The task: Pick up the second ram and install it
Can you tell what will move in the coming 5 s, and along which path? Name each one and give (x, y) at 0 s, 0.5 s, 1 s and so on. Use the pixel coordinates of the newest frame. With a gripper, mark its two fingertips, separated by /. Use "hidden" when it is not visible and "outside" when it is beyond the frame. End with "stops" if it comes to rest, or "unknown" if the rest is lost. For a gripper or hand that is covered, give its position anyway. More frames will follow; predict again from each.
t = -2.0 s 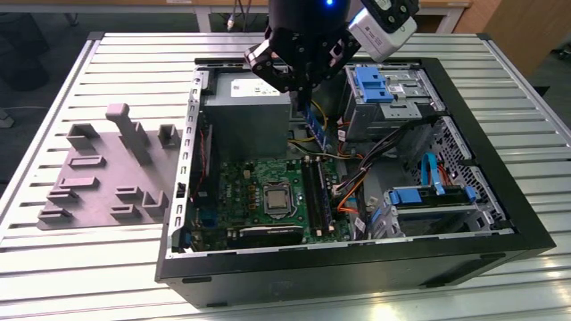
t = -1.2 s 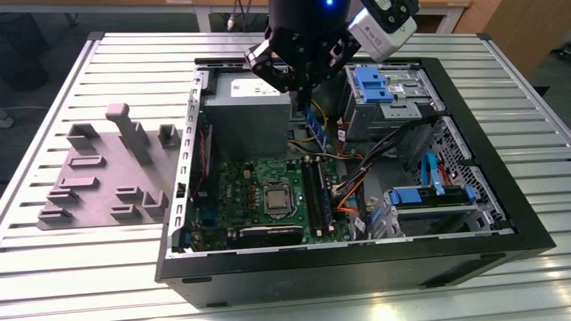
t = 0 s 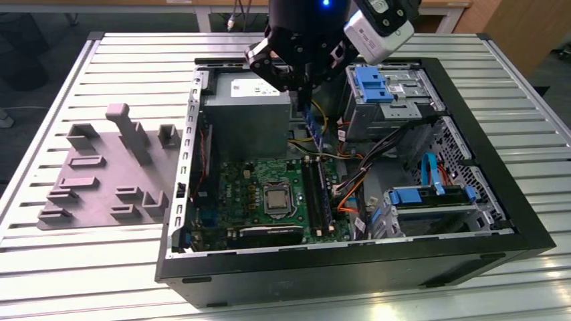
blue RAM stick: (306, 113) (306, 114) (306, 114) (306, 114) (307, 116) (307, 118) (307, 118) (307, 118) (308, 119) (310, 124) (312, 129)
gripper: (304, 114)/(301, 114) (304, 114)/(301, 114) (304, 114)/(301, 115) (304, 115)/(301, 115) (304, 116)/(301, 117) (304, 117)/(301, 118) (304, 117)/(301, 118) (304, 117)/(301, 118) (305, 118)/(302, 119) (308, 121)/(305, 121) (311, 125)/(308, 125)

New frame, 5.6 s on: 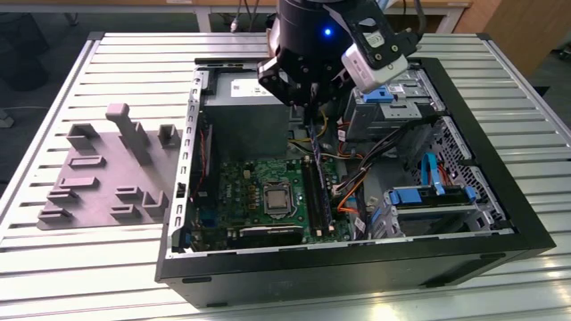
blue RAM stick: (313, 135) (313, 135) (313, 137) (313, 138) (313, 139) (313, 140) (313, 142) (314, 147) (315, 152) stops
gripper: (310, 127)/(308, 127) (310, 128)/(307, 128) (310, 129)/(307, 129) (310, 130)/(307, 130) (310, 130)/(307, 131) (310, 131)/(307, 131) (310, 133)/(307, 133) (311, 136)/(308, 137) (311, 140)/(309, 140) stops

